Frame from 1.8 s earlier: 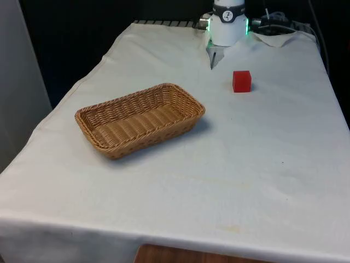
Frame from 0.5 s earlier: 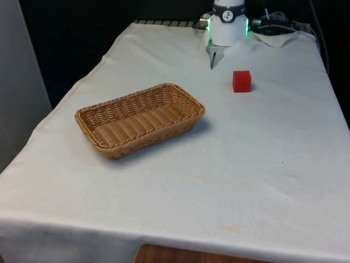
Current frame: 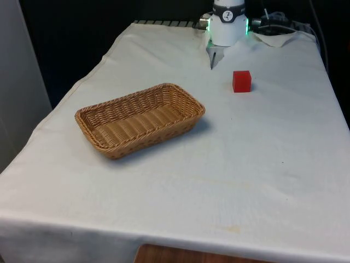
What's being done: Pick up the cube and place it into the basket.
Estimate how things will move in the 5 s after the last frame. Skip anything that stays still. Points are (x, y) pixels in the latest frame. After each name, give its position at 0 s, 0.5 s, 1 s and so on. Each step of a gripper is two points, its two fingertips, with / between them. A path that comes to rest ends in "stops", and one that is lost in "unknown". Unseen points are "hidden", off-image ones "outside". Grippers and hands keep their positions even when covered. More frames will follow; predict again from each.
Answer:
black two-finger gripper: outside outside outside (215, 2)/(249, 2) outside outside (214, 15)/(249, 15) (222, 21)/(256, 20) (227, 30)/(261, 28) (231, 35)/(265, 34) (232, 44)/(266, 42)

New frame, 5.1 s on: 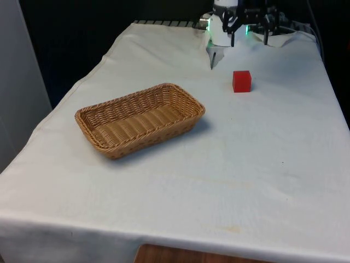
black two-finger gripper: (232, 46)/(266, 44) (232, 53)/(265, 52) (232, 60)/(264, 59) (227, 66)/(259, 65) (221, 70)/(252, 69) (219, 71)/(250, 70) (223, 71)/(254, 70) (232, 72)/(263, 70) (226, 74)/(257, 72) (226, 74)/(256, 72) (226, 77)/(256, 75)

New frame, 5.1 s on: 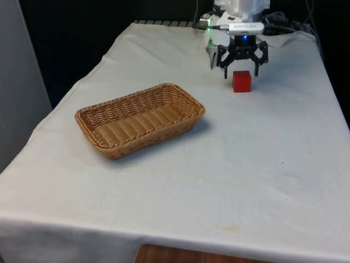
red cube: (242, 81) (242, 81) (242, 81) (241, 81) (241, 80) (243, 70) (245, 59) (247, 51) (249, 47) (247, 35) (241, 26)
black two-finger gripper: (226, 78)/(256, 76) (225, 83)/(256, 81) (225, 84)/(255, 82) (227, 85)/(253, 83) (231, 86)/(250, 84) (233, 76)/(253, 74) (235, 65)/(255, 62) (237, 57)/(257, 55) (238, 54)/(259, 51) (236, 42)/(257, 38) (230, 33)/(251, 30)

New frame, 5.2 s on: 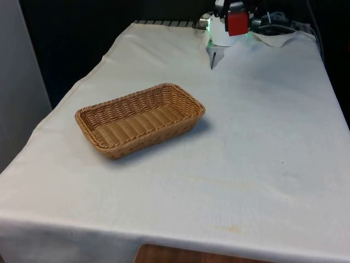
red cube: (237, 24) (233, 26) (228, 31) (222, 37) (216, 43) (203, 48) (185, 51) (168, 55) (154, 61) (147, 71) (147, 81)
black two-finger gripper: (226, 31)/(248, 27) (222, 33)/(244, 30) (216, 38)/(239, 36) (210, 44)/(234, 42) (205, 51)/(228, 49) (192, 56)/(215, 55) (174, 58)/(198, 58) (158, 61)/(181, 62) (144, 67)/(167, 69) (138, 76)/(160, 79) (137, 85)/(159, 89)

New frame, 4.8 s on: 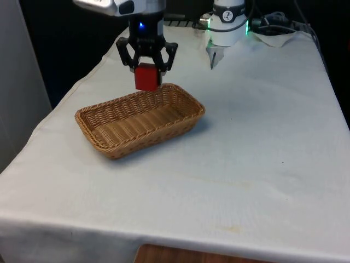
red cube: (147, 77) (147, 87) (148, 99) (149, 108) (149, 111) (150, 114) stops
black two-finger gripper: (137, 81)/(159, 85) (137, 91)/(159, 95) (138, 102)/(160, 106) (139, 111)/(161, 116) (139, 113)/(161, 118) (140, 117)/(162, 121) (137, 114)/(166, 120) (136, 109)/(170, 115) (139, 99)/(175, 104) (142, 89)/(180, 94) (153, 83)/(192, 86)

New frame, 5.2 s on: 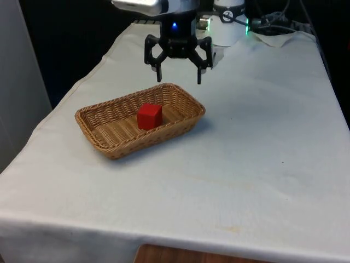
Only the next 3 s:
black two-finger gripper: (159, 82)/(199, 84) (175, 78)/(217, 78) (188, 64)/(231, 62) (202, 49)/(246, 45) (211, 38)/(255, 33) (217, 29)/(260, 24) (220, 24)/(264, 19)

